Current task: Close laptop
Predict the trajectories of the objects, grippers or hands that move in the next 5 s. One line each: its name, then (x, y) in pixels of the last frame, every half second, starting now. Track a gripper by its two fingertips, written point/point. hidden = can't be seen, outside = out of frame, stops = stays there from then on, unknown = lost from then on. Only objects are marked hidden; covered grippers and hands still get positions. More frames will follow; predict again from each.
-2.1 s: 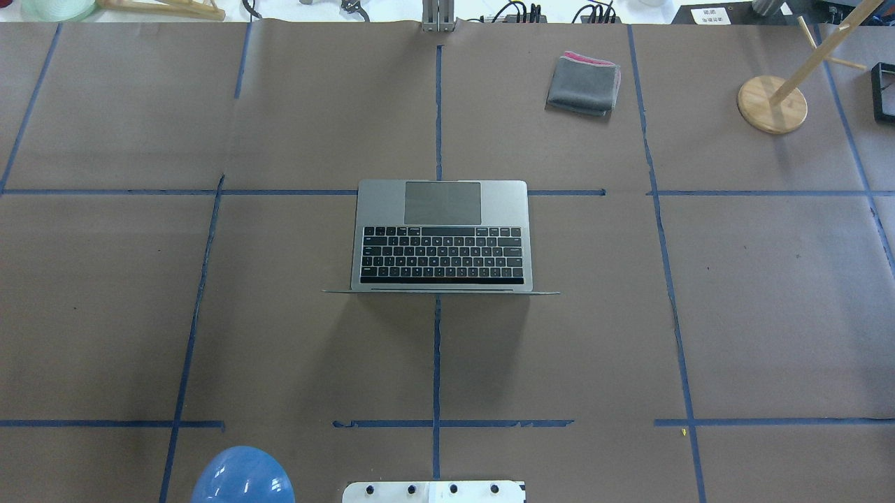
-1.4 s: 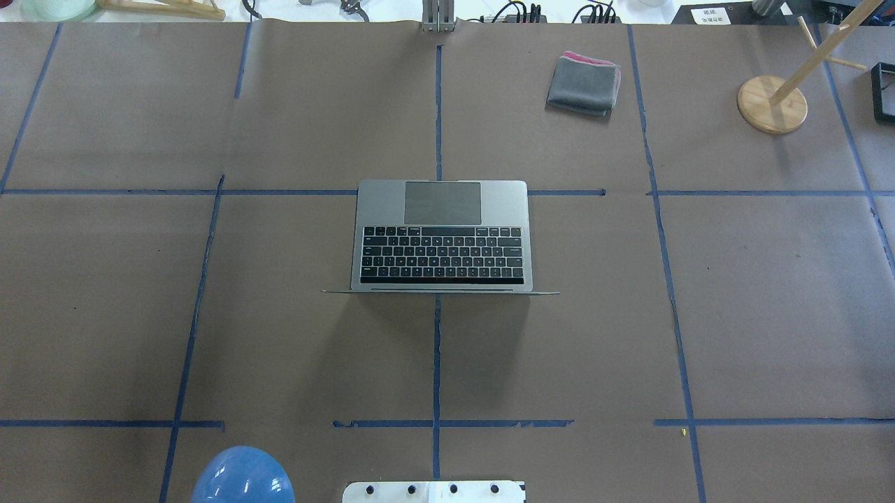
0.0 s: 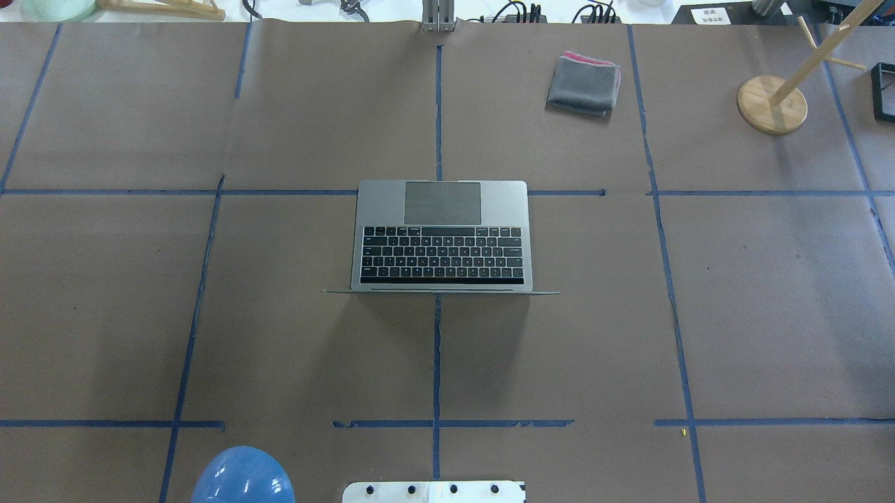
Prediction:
robot's left gripper: outside outside/(39, 220) (104, 246)/(154, 246) (178, 256)/(207, 258) (209, 278)/(223, 279) (233, 309)/(236, 309) (281, 340)/(281, 340) (327, 363)/(328, 363) (346, 367)/(347, 367) (357, 349)/(357, 349) (356, 303)/(356, 303)
robot's right gripper: outside outside (886, 180)/outside (783, 202)/(802, 203) (714, 250)/(722, 250) (655, 297)/(655, 297) (585, 320)/(585, 320) (550, 317)/(550, 317) (527, 316)/(527, 316) (524, 313)/(524, 313) (520, 311)/(520, 311)

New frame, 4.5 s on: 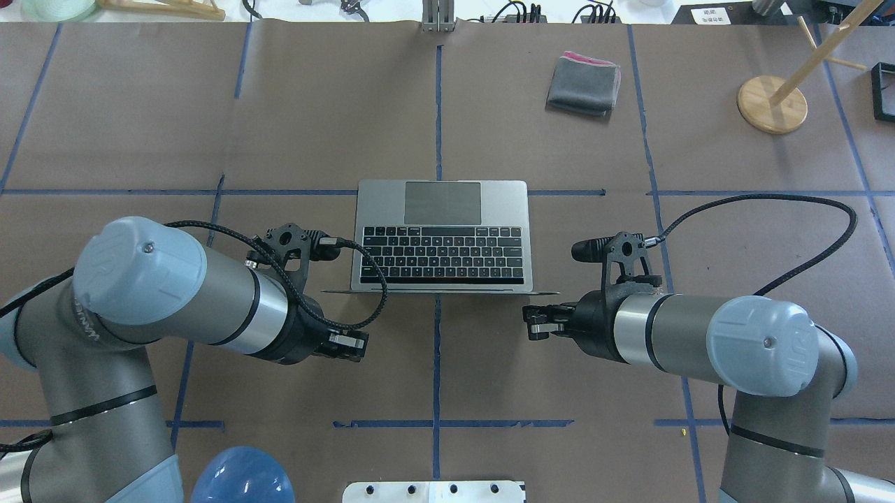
robot's left gripper: (357, 353)/(358, 353) (355, 306)/(356, 306) (363, 270)/(363, 270) (373, 245)/(374, 245) (389, 225)/(389, 225) (401, 216)/(402, 216) (409, 209)/(409, 209) (403, 199)/(403, 199) stops
robot's right gripper: (524, 313)/(524, 313) (521, 311)/(521, 311) (505, 289)/(505, 289) (497, 239)/(497, 239) (501, 215)/(501, 215) (492, 207)/(492, 207) (489, 197)/(489, 197) (495, 198)/(495, 198) (492, 188)/(492, 188) (495, 178)/(495, 178) (497, 171)/(497, 171)

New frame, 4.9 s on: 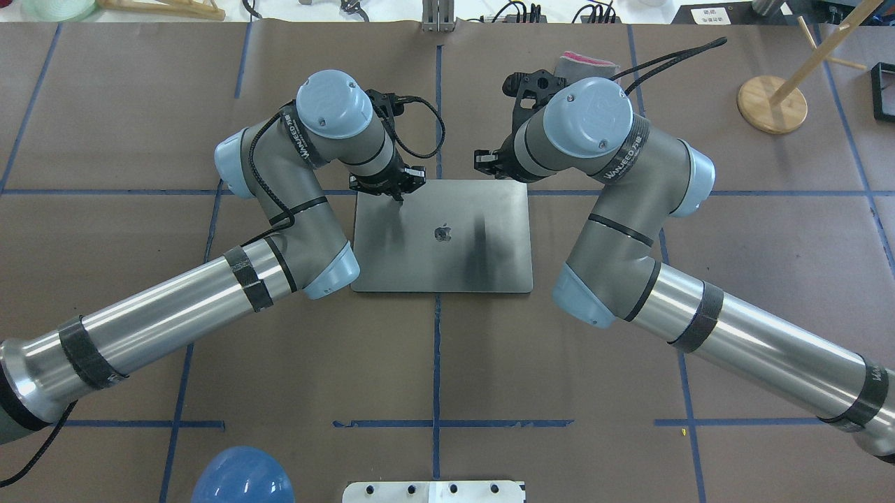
robot's left gripper: (399, 195)/(399, 195) (390, 176)/(399, 175) (319, 153)/(365, 147) (164, 130)/(225, 134) outside/(15, 129) outside outside outside stops
robot's right gripper: (496, 173)/(496, 173) (502, 161)/(503, 161) (570, 140)/(593, 143) (728, 154)/(786, 147) outside outside outside outside outside outside outside

